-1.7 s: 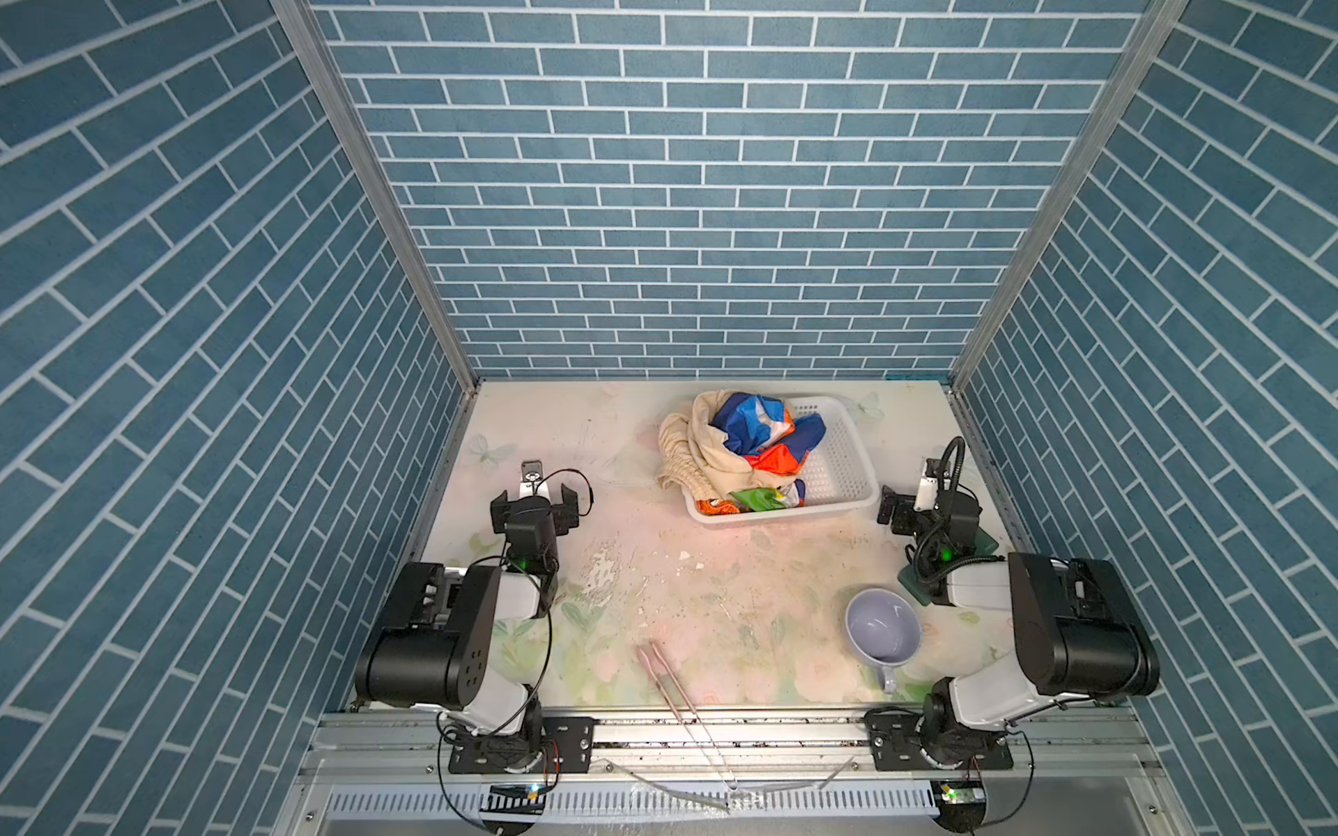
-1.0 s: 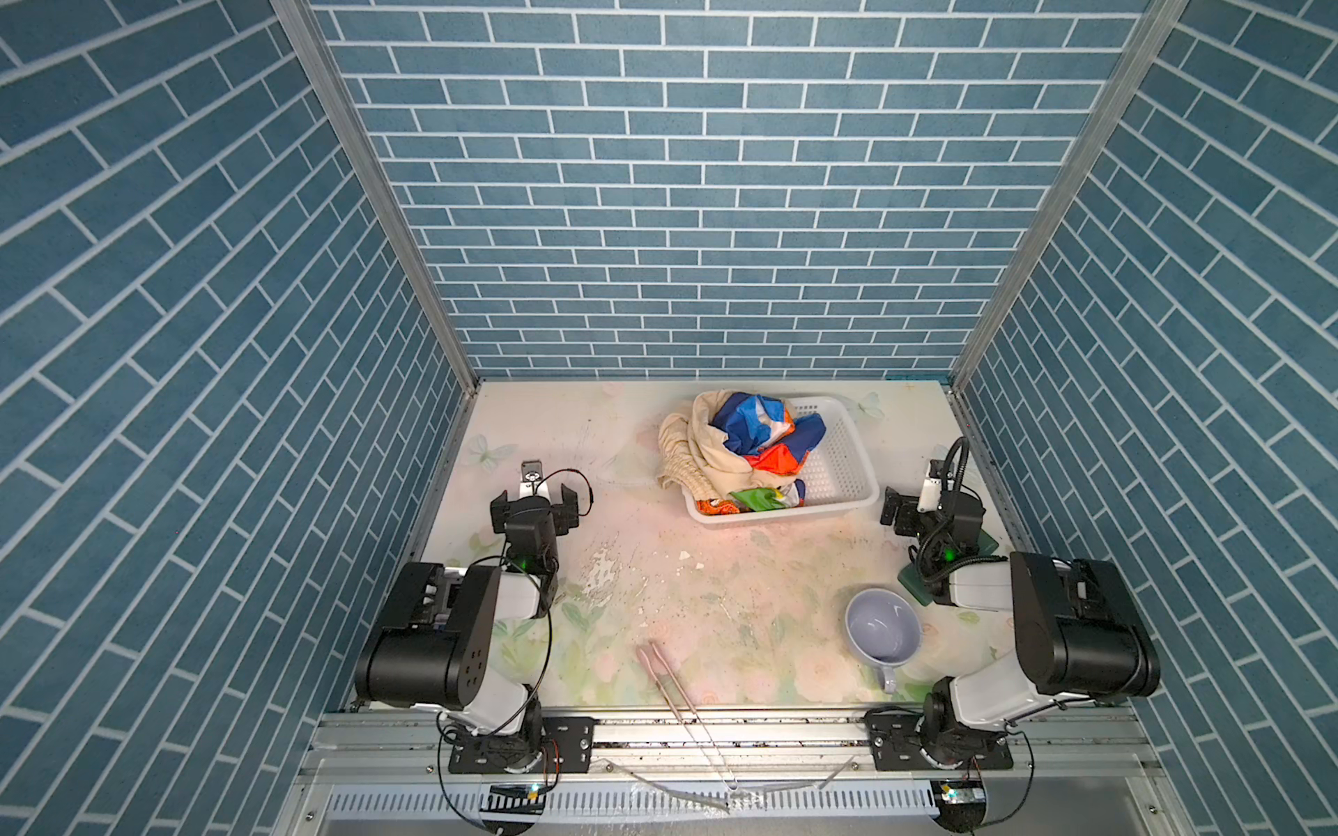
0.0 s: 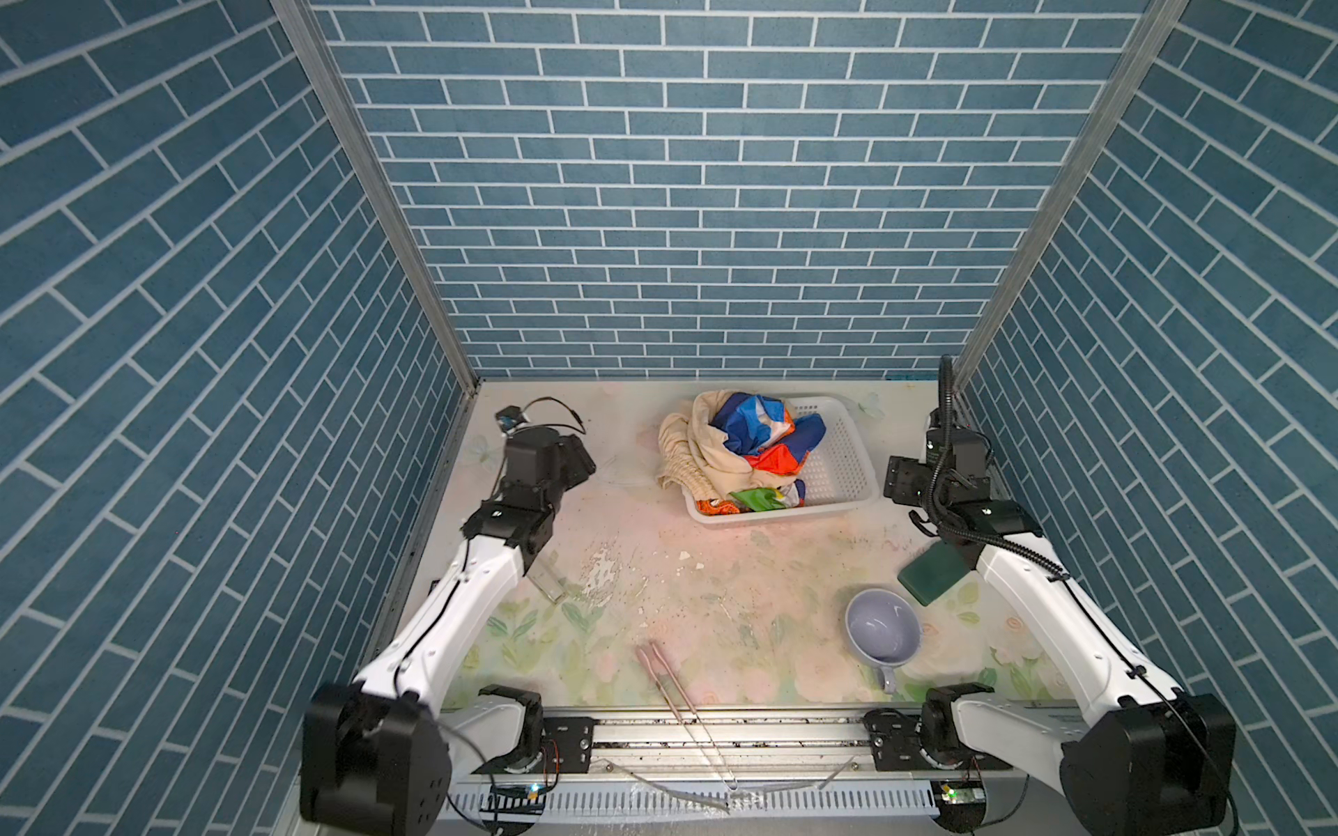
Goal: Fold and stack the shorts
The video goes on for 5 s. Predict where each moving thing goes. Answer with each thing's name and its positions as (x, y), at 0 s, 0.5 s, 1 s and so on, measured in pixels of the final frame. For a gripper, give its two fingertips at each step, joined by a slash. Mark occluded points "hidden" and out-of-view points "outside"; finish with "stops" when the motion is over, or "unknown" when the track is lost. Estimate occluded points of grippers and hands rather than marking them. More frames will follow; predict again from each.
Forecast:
beige drawstring shorts: (705, 449) (728, 443) (773, 431) (800, 422) (802, 418) (801, 413) (800, 405) (815, 390) (849, 348) (834, 334) (764, 406)
white plastic basket: (778, 458) (799, 452) (841, 442) (870, 434) (876, 433) (878, 433) (874, 433) stops
rainbow-coloured shorts: (767, 445) (787, 439) (831, 428) (859, 421) stops
robot's left gripper: (540, 458)/(575, 439) (644, 485)/(675, 472) (733, 469)/(755, 461) (767, 453)/(783, 447) (671, 444)/(691, 433) (548, 472)/(574, 452) (545, 487)/(571, 465) (554, 498)/(578, 476) (569, 501)/(592, 481) (573, 486)/(602, 467) (550, 467)/(591, 452)
robot's right gripper: (895, 465)/(942, 472) (870, 468)/(907, 472) (866, 475)/(904, 479) (862, 447)/(897, 452) (779, 438)/(805, 424) (760, 466)/(785, 428) (774, 422)/(775, 421) (792, 357)/(793, 356) (881, 225)/(884, 224) (942, 141)/(946, 140) (771, 270)/(772, 269)

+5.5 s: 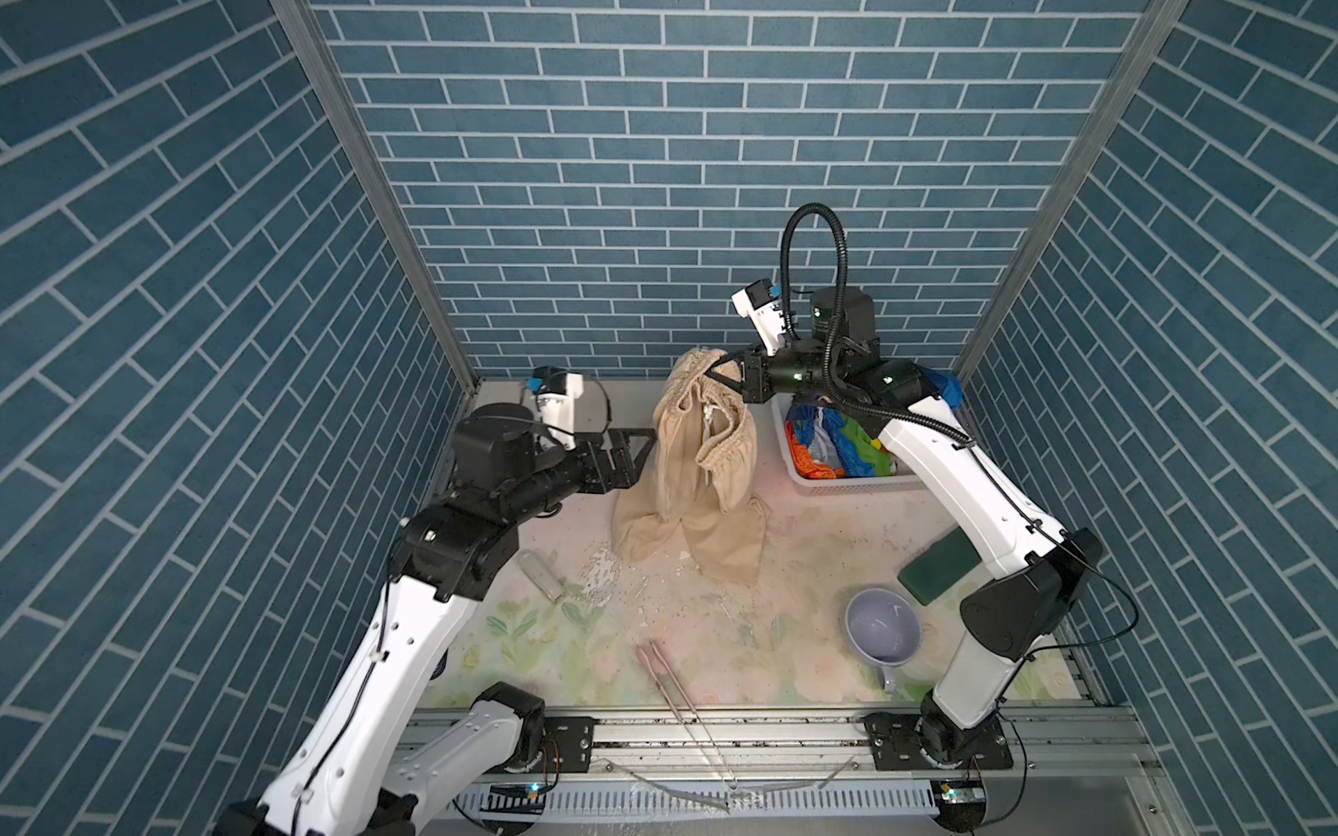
beige drawstring shorts: (694, 479) (694, 487) (694, 491) (688, 484) (684, 479) (692, 474) (761, 426) (811, 401) (733, 496) (690, 538) (678, 535)
robot's left gripper: (601, 443)/(647, 443) (648, 426)/(699, 438) (671, 429)/(672, 430) (675, 388)/(676, 388) (674, 370)/(675, 370) (667, 377)/(668, 377) (688, 378)/(689, 378) (721, 404)/(721, 405) (614, 472)/(615, 472) (575, 513)/(582, 507) (536, 504)/(571, 476)
robot's right gripper: (705, 368)/(706, 367) (691, 398)/(691, 398) (689, 405)/(695, 402) (729, 456)/(758, 438) (668, 493)/(716, 463) (751, 432)/(752, 432) (879, 297)/(881, 297) (896, 157)/(897, 157) (671, 330)/(672, 329) (617, 404)/(630, 400) (663, 379)/(684, 371)

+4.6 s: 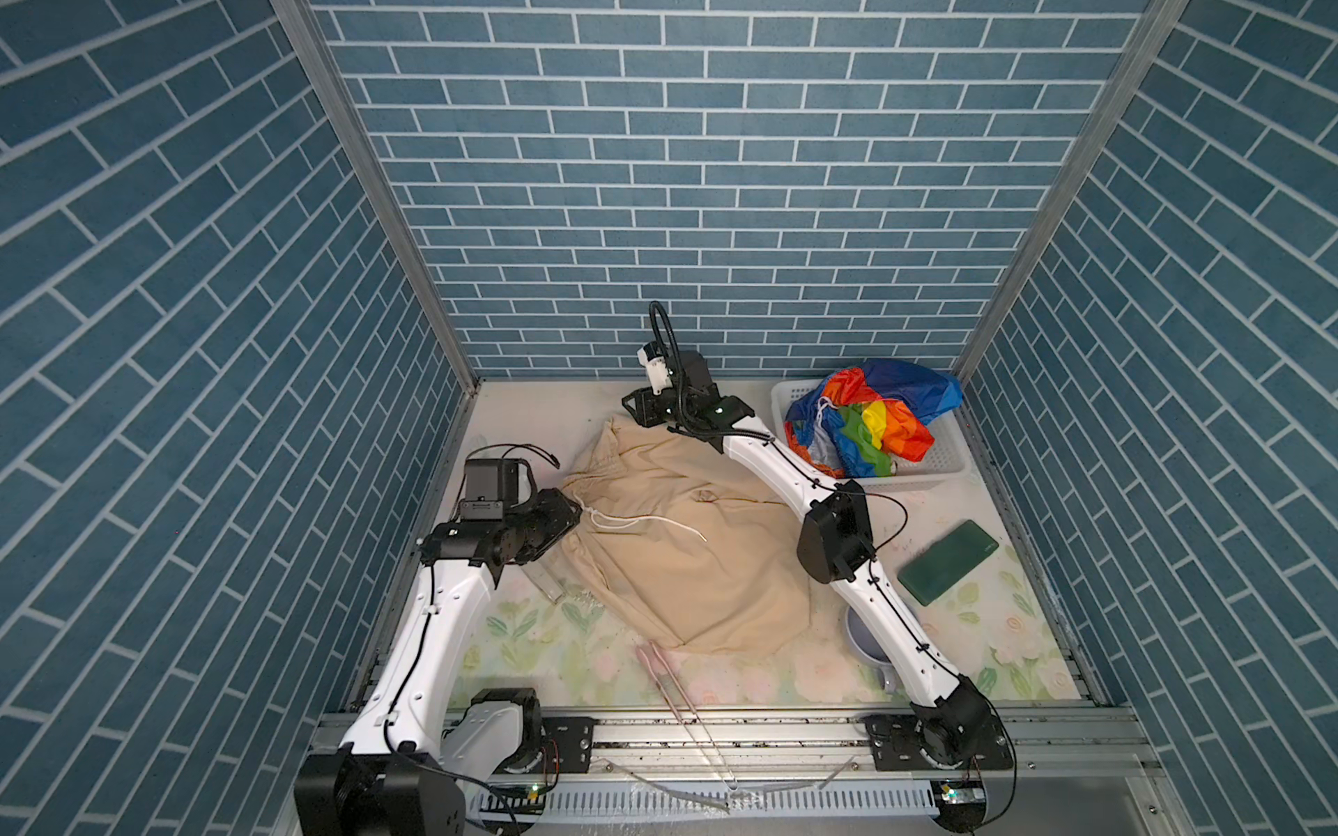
robot's left gripper: (563, 524)/(581, 508) (544, 482)/(582, 456) (596, 443)/(640, 440) (600, 455)/(611, 456) (553, 432)/(554, 432) (512, 445)/(529, 440) (600, 398)/(629, 396) (654, 411)/(690, 416) (659, 413)/(694, 419) (670, 418)/(687, 420) (670, 396)/(670, 396)
robot's right gripper: (618, 402)/(634, 397) (682, 388)/(703, 380) (762, 500)/(783, 493) (786, 485)/(810, 483) (788, 496)/(811, 494) (794, 468)/(816, 469) (757, 478)/(770, 476) (786, 492)/(789, 492) stops

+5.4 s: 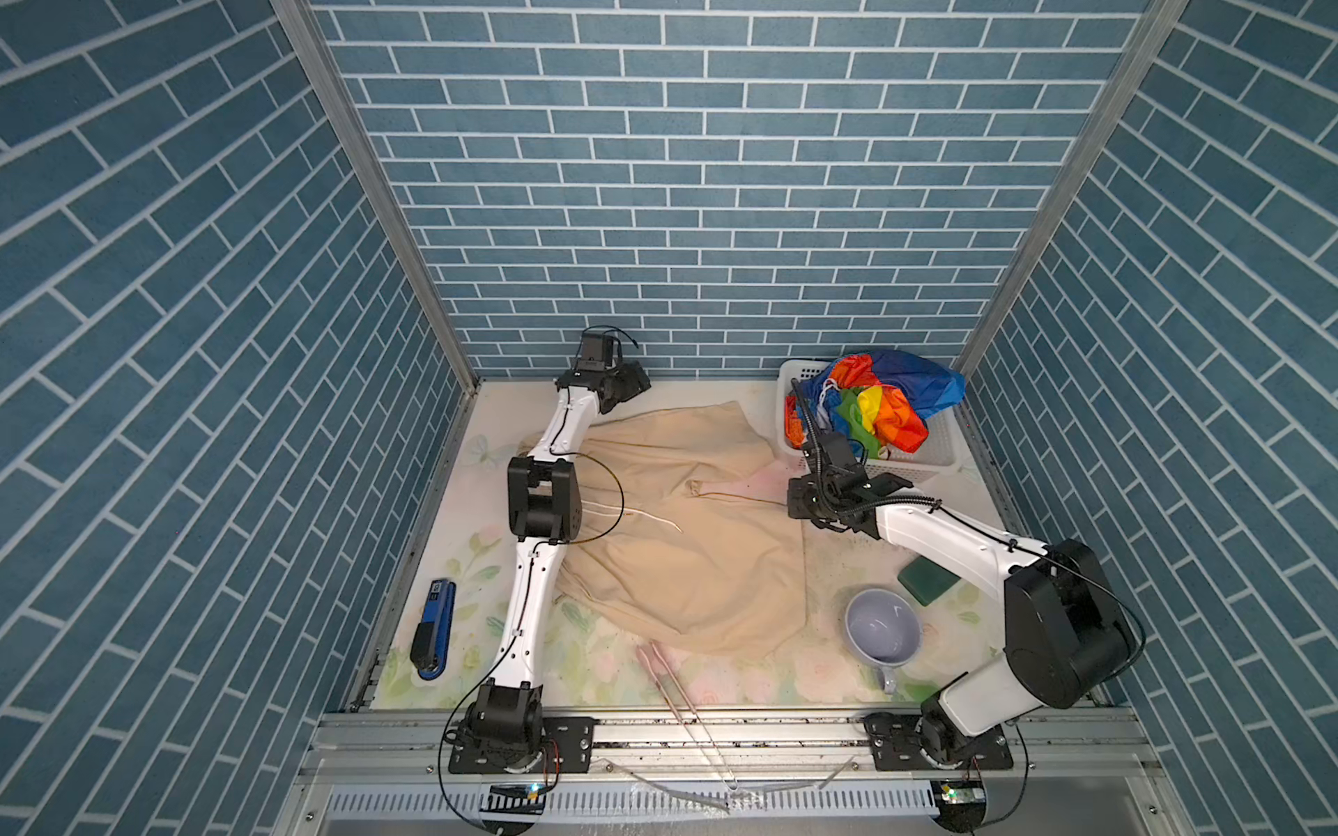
robot's left gripper: (620, 390)/(647, 373) (635, 407)/(667, 395) (643, 411)/(663, 408) (647, 408)/(647, 408) (592, 390)/(616, 375) (581, 367)/(615, 355) (547, 480)/(583, 464) (533, 538)/(568, 522) (536, 565)/(567, 551) (547, 557)/(547, 557) (542, 546)/(542, 546)
robot's right gripper: (796, 497)/(800, 497) (798, 495)/(803, 496) (798, 495)/(803, 496) (797, 500)/(802, 500) (794, 510)/(799, 511) (776, 551)/(797, 546) (769, 616)/(794, 602) (785, 638)/(812, 627) (780, 625)/(786, 623) (790, 582)/(791, 582) (759, 547)/(780, 543)

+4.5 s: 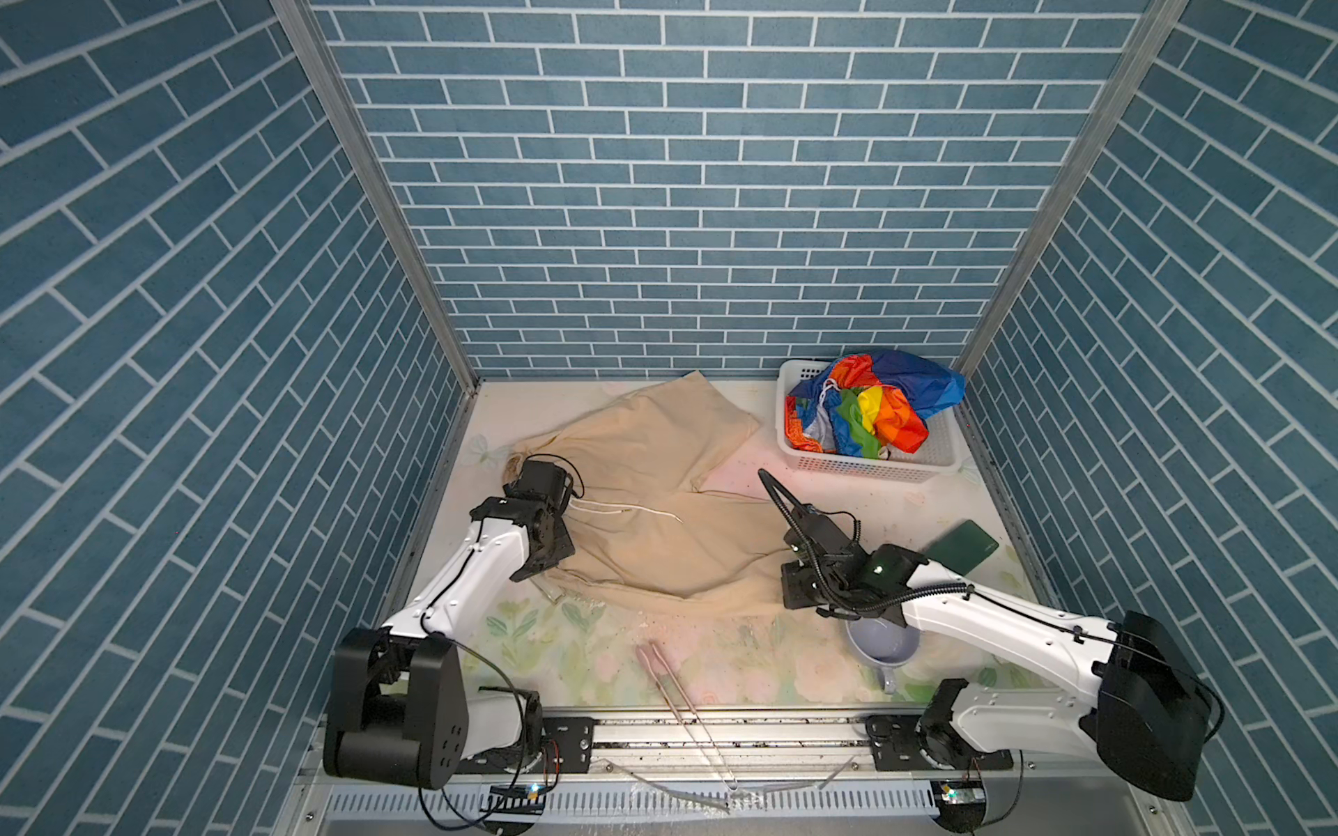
beige drawstring shorts: (656, 504) (656, 504) (656, 504) (656, 504) (656, 504) (656, 504) (656, 505) (656, 506) (654, 486) (654, 466) (669, 474)
robot's left gripper: (546, 557)/(546, 557) (542, 546)/(542, 546) (542, 549)/(542, 549) (541, 550)/(541, 550) (540, 551)/(540, 551) (534, 533)/(534, 533) (536, 539)/(536, 539) (537, 542)/(537, 542) (537, 542)/(537, 542) (534, 515)/(534, 515) (545, 533)/(545, 533)
robot's right gripper: (790, 582)/(791, 582) (759, 547)/(780, 543) (774, 620)/(799, 614) (772, 594)/(798, 591) (772, 577)/(773, 577) (805, 516)/(806, 516) (782, 563)/(803, 564) (759, 579)/(780, 579) (770, 563)/(771, 563) (802, 452)/(803, 452) (838, 486)/(840, 487)

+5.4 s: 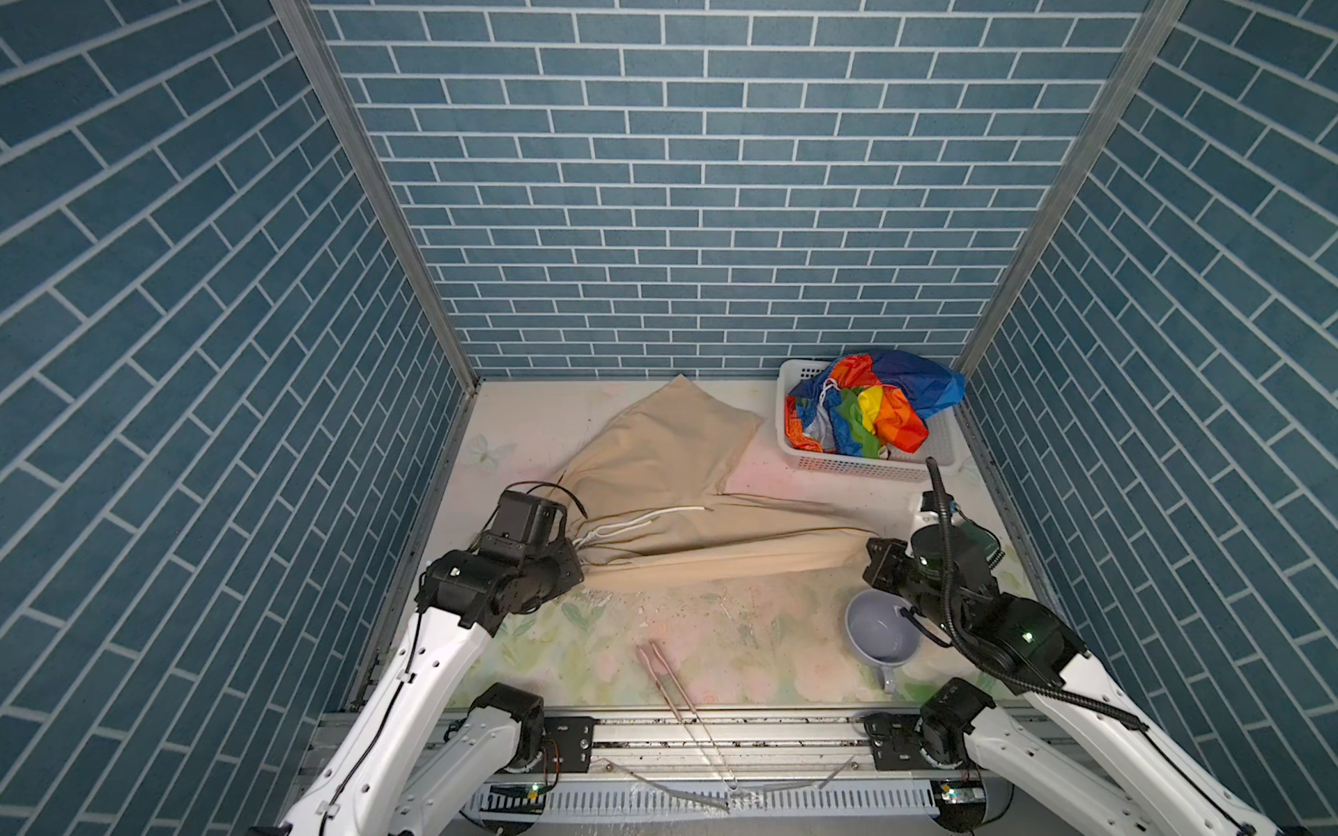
beige drawstring shorts: (692, 500) (696, 502) (674, 474) (670, 474) (663, 473) (656, 464) (653, 464) stops
robot's left gripper: (569, 571)/(569, 571) (571, 578)/(571, 578) (536, 531)/(536, 531) (537, 503)/(537, 503) (529, 499)/(529, 499) (530, 496)/(530, 496) (526, 495)/(526, 495) (522, 496)/(522, 496) (522, 502)/(523, 501) (490, 538)/(515, 517) (480, 539)/(506, 516)
robot's right gripper: (870, 542)/(871, 543) (877, 545)/(878, 546) (809, 414)/(811, 414) (759, 377)/(760, 377) (724, 380)/(725, 380) (713, 355)/(713, 355) (707, 361)/(708, 361) (698, 356)/(699, 356) (695, 361)/(696, 361) (709, 361)/(725, 369) (666, 375)/(686, 373)

